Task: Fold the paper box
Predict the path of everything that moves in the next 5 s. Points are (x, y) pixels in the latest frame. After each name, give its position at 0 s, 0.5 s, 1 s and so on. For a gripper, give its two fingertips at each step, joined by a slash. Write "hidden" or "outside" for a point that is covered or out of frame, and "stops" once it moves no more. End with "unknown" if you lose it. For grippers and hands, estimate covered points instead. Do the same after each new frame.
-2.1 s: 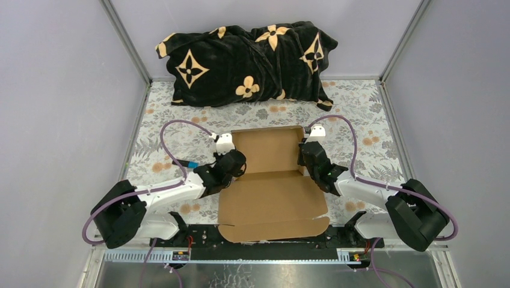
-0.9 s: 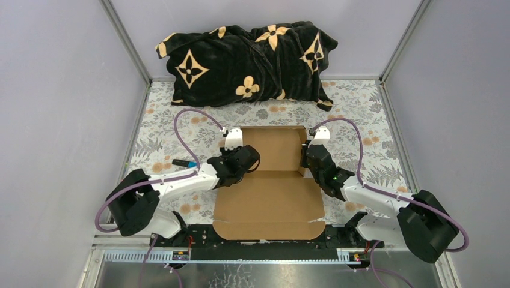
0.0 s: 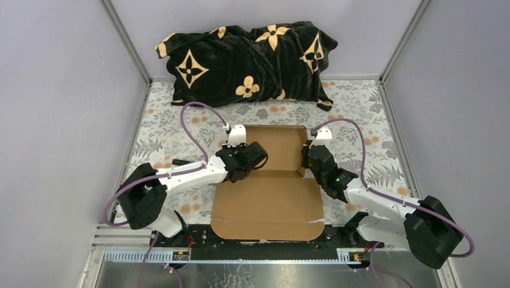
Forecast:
brown cardboard box: (269, 185) (271, 181) (273, 177) (273, 171) (272, 163) (271, 156) (271, 159) (271, 160) (272, 161) (273, 167) (274, 173)
robot's left gripper: (231, 155)/(231, 155) (232, 154)/(232, 154) (234, 155)/(234, 155) (237, 155)/(238, 155) (234, 156)/(240, 157) (234, 157)/(242, 158) (233, 157)/(245, 159) (237, 153)/(250, 155) (238, 150)/(253, 150) (238, 149)/(257, 151) (237, 147)/(257, 149)
robot's right gripper: (304, 150)/(304, 150) (302, 147)/(302, 147) (301, 141)/(302, 141) (303, 146)/(303, 146) (302, 148)/(302, 148) (300, 150)/(301, 150) (298, 151)/(300, 150) (294, 150)/(303, 148) (286, 149)/(303, 146) (281, 147)/(302, 143) (281, 141)/(302, 137)

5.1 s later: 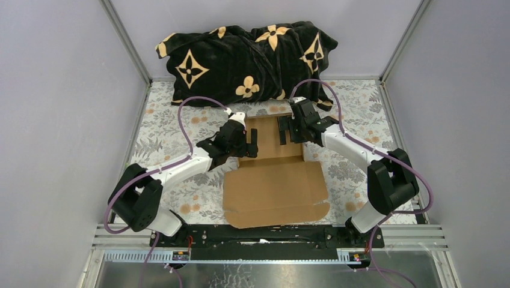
brown cardboard box: (274, 174) (276, 167) (282, 156) (285, 150) (285, 150) (285, 150) (285, 150) (283, 149) (276, 147) (273, 144) (272, 137)
robot's left gripper: (237, 147)/(257, 149) (239, 145)/(259, 147) (234, 145)/(254, 145) (235, 135)/(255, 135) (242, 105)/(264, 106) (239, 113)/(260, 113) (232, 116)/(253, 116) (229, 118)/(250, 117) stops
robot's right gripper: (281, 140)/(302, 137) (286, 143)/(307, 139) (288, 141)/(309, 136) (283, 133)/(304, 129) (301, 139)/(320, 145) (322, 153)/(338, 165) (329, 159)/(343, 172) (328, 156)/(337, 166) (326, 156)/(330, 160) (323, 155)/(324, 157) (324, 144)/(324, 144)

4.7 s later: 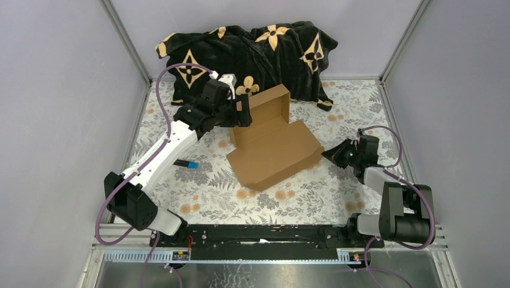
brown cardboard box: (272, 142) (272, 134) (275, 130) (274, 143) (268, 150) (264, 151) stops
robot's left gripper: (229, 119)/(250, 119) (227, 117)/(248, 117) (223, 117)/(244, 116) (222, 121)/(243, 120) (222, 123)/(242, 122) (218, 131)/(238, 129) (215, 133)/(234, 131) (213, 132)/(232, 129) (217, 139)/(229, 137) (218, 152)/(230, 150) (231, 160)/(244, 159)
robot's right gripper: (323, 153)/(323, 153) (327, 135)/(327, 135) (331, 125)/(331, 125) (334, 123)/(334, 123) (328, 116)/(328, 116) (302, 96)/(311, 101) (319, 92)/(334, 100) (313, 140)/(327, 148) (292, 141)/(305, 148) (285, 131)/(297, 138) (275, 110)/(287, 116)

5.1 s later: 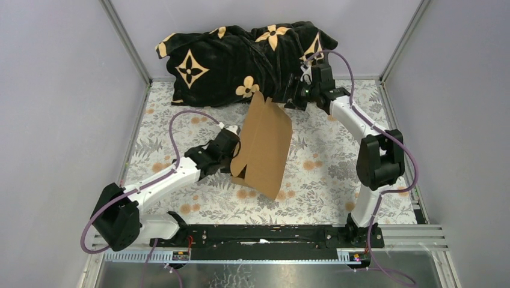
brown cardboard box: (263, 148) (263, 152) (264, 155) (266, 152) (265, 153) (265, 154) (265, 154) (264, 155) (264, 148) (266, 135) (268, 122)
robot's left gripper: (237, 167)/(250, 167) (251, 162)/(264, 162) (268, 155)/(282, 156) (272, 141)/(286, 140) (261, 125)/(274, 123) (254, 135)/(267, 134) (260, 168)/(274, 168) (267, 182)/(280, 182) (280, 172)/(294, 172) (281, 159)/(295, 158) (263, 147)/(280, 143)
robot's right gripper: (273, 101)/(285, 106) (297, 141)/(311, 144) (299, 174)/(308, 175) (299, 186)/(304, 188) (298, 196)/(302, 198) (293, 200)/(298, 202) (275, 217)/(282, 215) (273, 211)/(284, 209) (281, 183)/(295, 185) (286, 169)/(303, 170) (277, 157)/(290, 156)

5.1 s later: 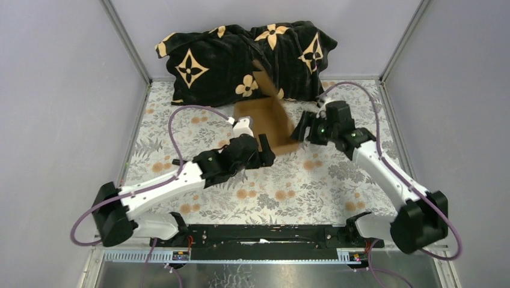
brown cardboard box: (269, 119) (278, 120) (277, 125) stops
black marker with blue cap: (185, 164) hidden (185, 164) (185, 164) (185, 164) (184, 165) (190, 161) (233, 136) (262, 127) (271, 132) (272, 132)
robot's left gripper: (255, 157)/(273, 155) (228, 158)/(247, 153) (197, 161)/(212, 146) (180, 170)/(191, 153) (179, 174)/(189, 157) (179, 171)/(186, 160) (185, 164)/(188, 160) (235, 121)/(239, 119) (259, 126)/(263, 124) (257, 123)/(273, 118) (243, 111)/(246, 110)
robot's right gripper: (291, 136)/(306, 138) (304, 130)/(321, 133) (305, 127)/(323, 129) (301, 131)/(318, 132) (299, 136)/(315, 137) (298, 139)/(314, 140) (299, 140)/(314, 141) (302, 135)/(318, 136) (304, 136)/(320, 136) (306, 134)/(323, 135) (308, 133)/(326, 134)

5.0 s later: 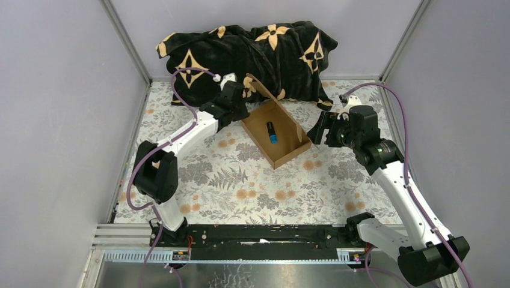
brown cardboard box: (276, 127) (276, 127) (276, 127) (276, 127) (277, 123) (278, 120) (276, 118) (261, 122) (254, 127) stops
black marker with blue cap: (272, 132) (272, 132) (272, 132) (272, 132) (271, 130) (271, 129) (269, 128) (256, 133) (251, 139) stops
robot's left gripper: (241, 112)/(244, 111) (229, 119)/(240, 117) (232, 113)/(246, 113) (236, 105)/(249, 106) (239, 110)/(250, 112) (240, 115)/(247, 116) (234, 124)/(237, 124) (226, 140)/(228, 140) (222, 151)/(226, 151) (223, 154)/(226, 154) (224, 154)/(227, 155)
robot's right gripper: (309, 133)/(326, 134) (306, 139)/(323, 139) (305, 140)/(322, 140) (304, 142)/(320, 142) (303, 143)/(319, 143) (302, 142)/(317, 142) (302, 143)/(318, 143) (303, 143)/(318, 144) (303, 145)/(318, 146) (303, 142)/(314, 143) (290, 136)/(301, 134)

